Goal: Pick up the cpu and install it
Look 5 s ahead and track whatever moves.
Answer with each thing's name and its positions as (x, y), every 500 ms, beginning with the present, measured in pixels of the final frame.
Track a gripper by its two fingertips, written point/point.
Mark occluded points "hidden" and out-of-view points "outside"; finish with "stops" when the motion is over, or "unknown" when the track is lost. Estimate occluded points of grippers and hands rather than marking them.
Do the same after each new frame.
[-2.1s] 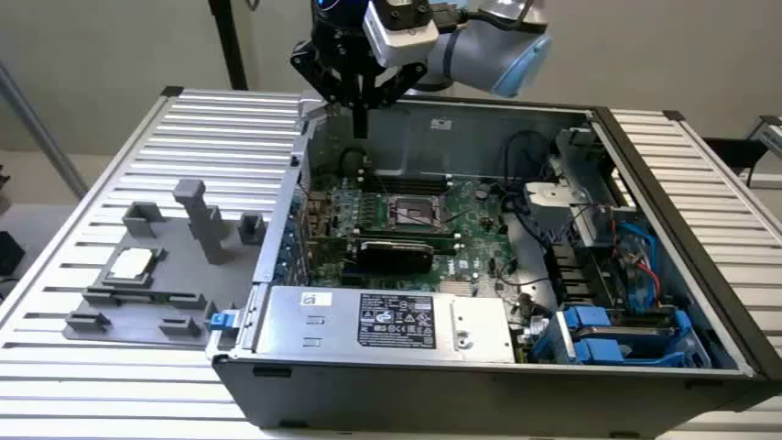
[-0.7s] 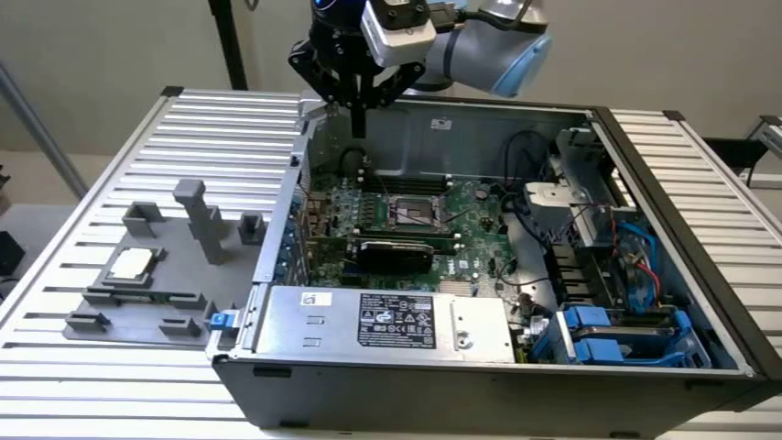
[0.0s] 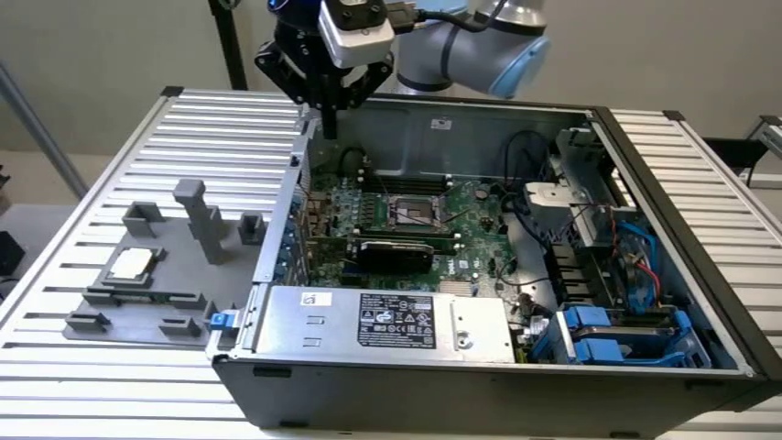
gripper: (332, 139)/(332, 139) (311, 139)/(310, 139) (290, 139)/(289, 139) (268, 139)/(268, 139) (247, 139)/(246, 139) (225, 139)/(225, 139) (204, 141)/(204, 141) (184, 145)/(183, 145) (164, 150)/(164, 150) (146, 156)/(145, 156) (128, 162)/(127, 162)

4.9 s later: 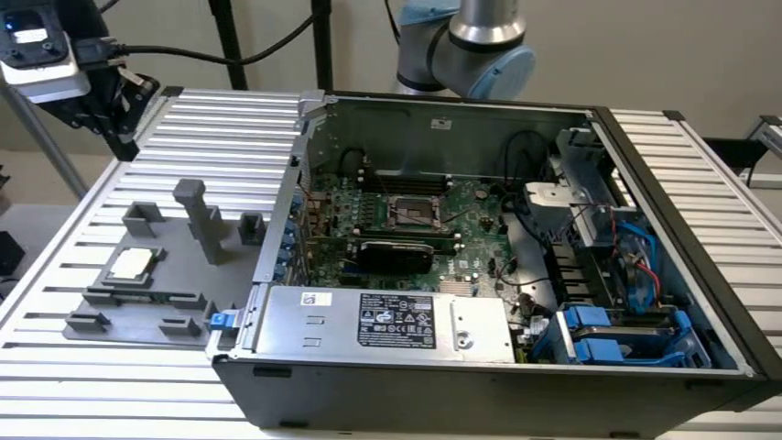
gripper: (131, 161)/(131, 161) (113, 167)/(113, 167) (95, 172)/(95, 172) (88, 176)/(87, 176) (88, 176)/(87, 176) (88, 176)/(87, 176) (91, 176)/(84, 176) (100, 176)/(74, 175) (109, 175)/(63, 172) (114, 179)/(61, 176) (117, 186)/(65, 182)

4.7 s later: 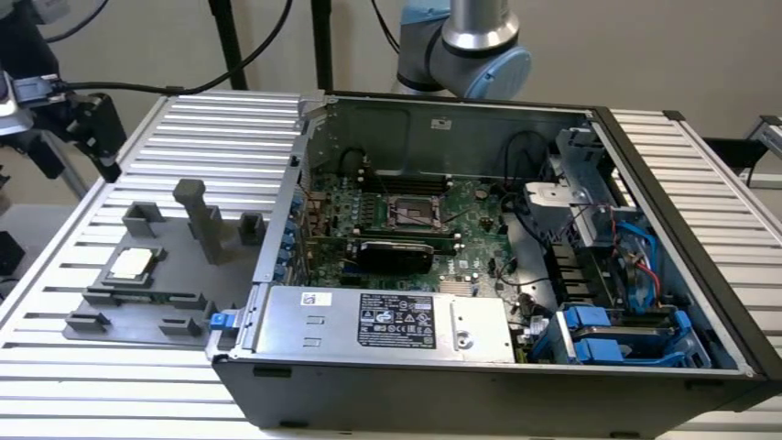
gripper: (116, 182)/(62, 178) (119, 189)/(66, 185) (121, 195)/(69, 191) (124, 201)/(73, 198) (127, 208)/(76, 204) (130, 214)/(79, 210) (132, 221)/(82, 217) (133, 229)/(83, 226) (137, 237)/(88, 234) (143, 243)/(95, 239) (146, 247)/(99, 244)

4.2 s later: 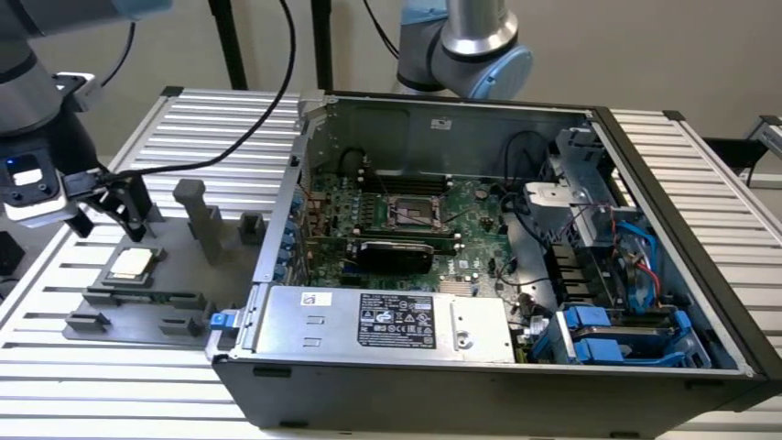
gripper: (141, 240)/(92, 236) (145, 245)/(97, 241) (147, 249)/(100, 246) (150, 254)/(103, 250) (152, 258)/(106, 254) (153, 262)/(107, 258) (156, 264)/(107, 260) (157, 265)/(108, 261) stops

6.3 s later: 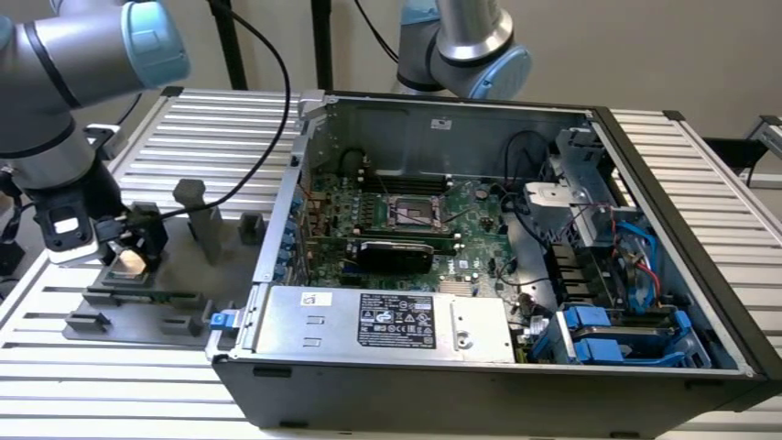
square silver CPU: (132, 263) (131, 263) (130, 262) (129, 261) (128, 259) (126, 257) (121, 248) (115, 236) (110, 225) (104, 214) (101, 201)
gripper: (156, 267)/(114, 264) (156, 268)/(114, 265) (154, 269)/(118, 266) (152, 269)/(119, 266) (152, 269)/(120, 266) (148, 265)/(116, 262) (141, 254)/(108, 251) (135, 244)/(101, 241) (132, 232)/(96, 229) (130, 220)/(93, 217) (130, 207)/(91, 204)

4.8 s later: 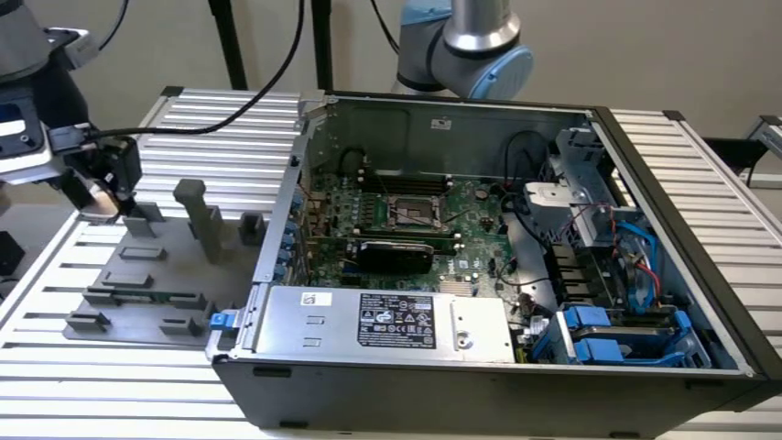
square silver CPU: (101, 207) (101, 193) (108, 179) (119, 164) (133, 147) (150, 135) (171, 127) (191, 119) (211, 110) (234, 105) (260, 104)
gripper: (129, 212)/(92, 209) (131, 199)/(92, 195) (140, 185)/(99, 181) (151, 169)/(109, 166) (165, 153)/(122, 149) (182, 139)/(137, 135) (201, 125)/(155, 121) (221, 116)/(174, 112) (245, 113)/(198, 109) (269, 113)/(222, 109) (294, 113)/(247, 109)

